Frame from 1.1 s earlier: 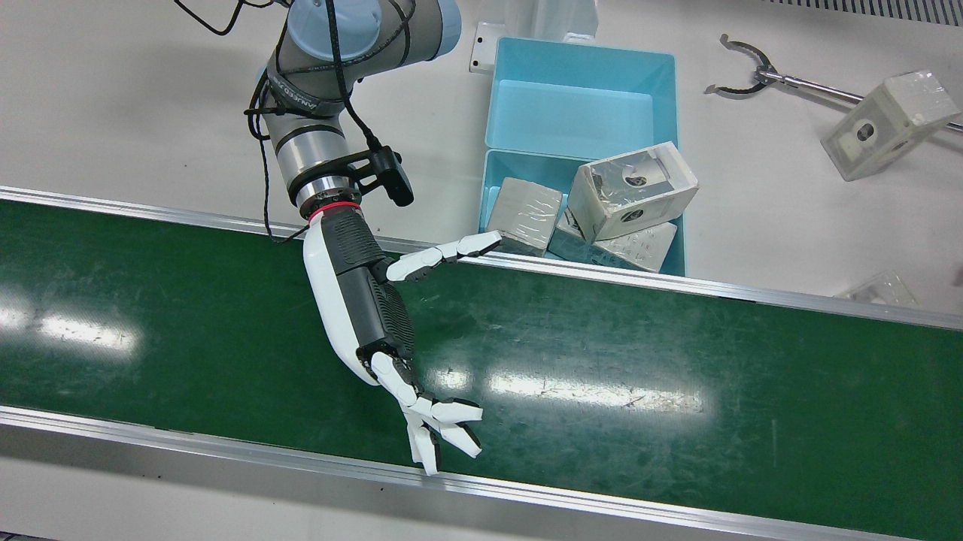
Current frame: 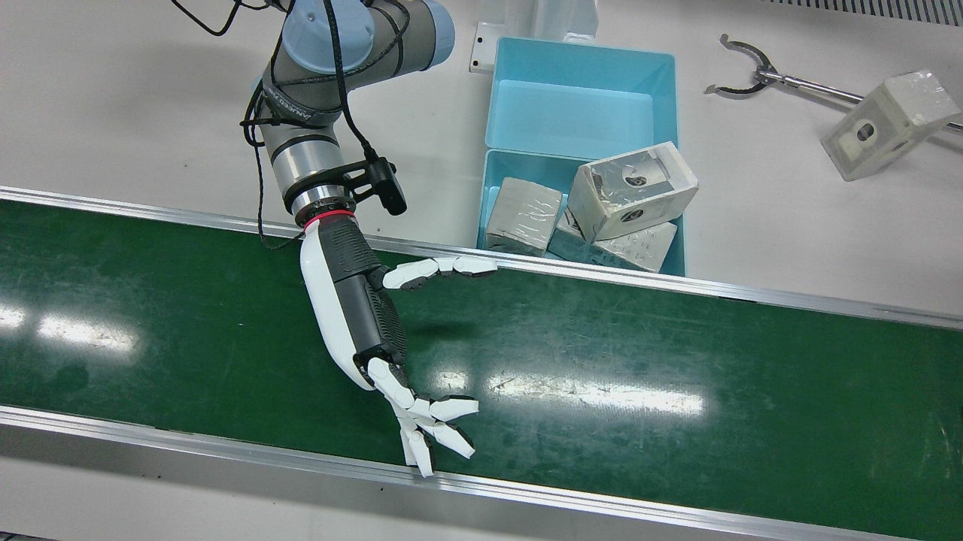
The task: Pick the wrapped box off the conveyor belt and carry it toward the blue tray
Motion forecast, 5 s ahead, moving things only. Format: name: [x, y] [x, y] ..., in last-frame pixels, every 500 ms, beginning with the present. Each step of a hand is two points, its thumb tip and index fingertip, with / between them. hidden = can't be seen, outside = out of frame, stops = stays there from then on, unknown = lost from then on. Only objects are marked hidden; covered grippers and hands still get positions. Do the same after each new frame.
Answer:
large plastic-wrapped white box: hidden hidden [953, 419] [895, 410] [838, 400] [773, 392] [703, 382] [633, 373] [562, 361] [515, 347] [475, 332]
white five-fingered robot hand: [497, 266]/[479, 406] [494, 268]/[474, 410] [491, 270]/[469, 413] [488, 270]/[466, 413] [486, 270]/[463, 413] [486, 270]/[462, 416] [487, 270]/[463, 417] [487, 269]/[463, 418] [487, 270]/[463, 418] [476, 270]/[455, 398] [462, 270]/[445, 372]

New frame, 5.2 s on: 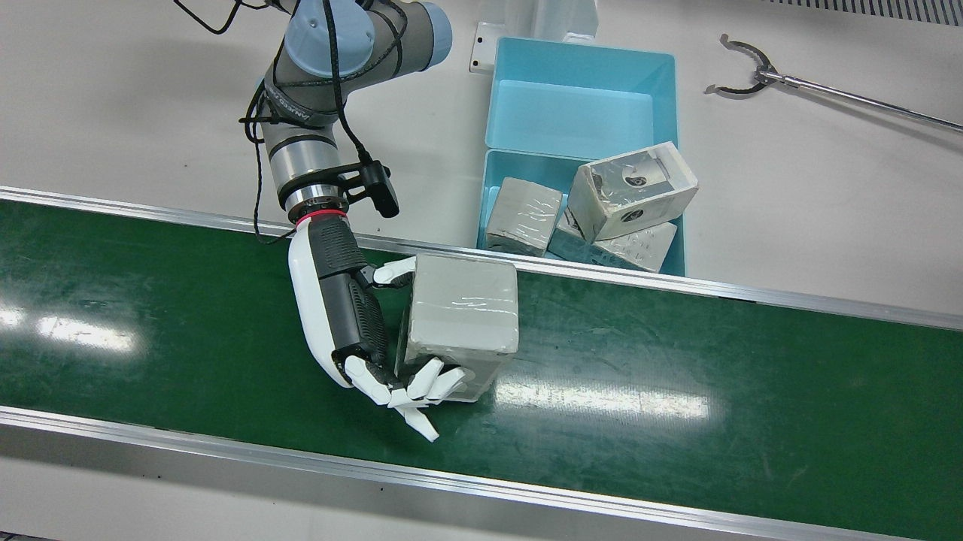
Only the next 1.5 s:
large plastic-wrapped white box: [459, 326] [516, 238] [572, 150] [602, 177]
white five-fingered robot hand: [456, 270]/[441, 362] [507, 193]/[508, 268] [558, 115]/[575, 174] [607, 103]/[635, 181]

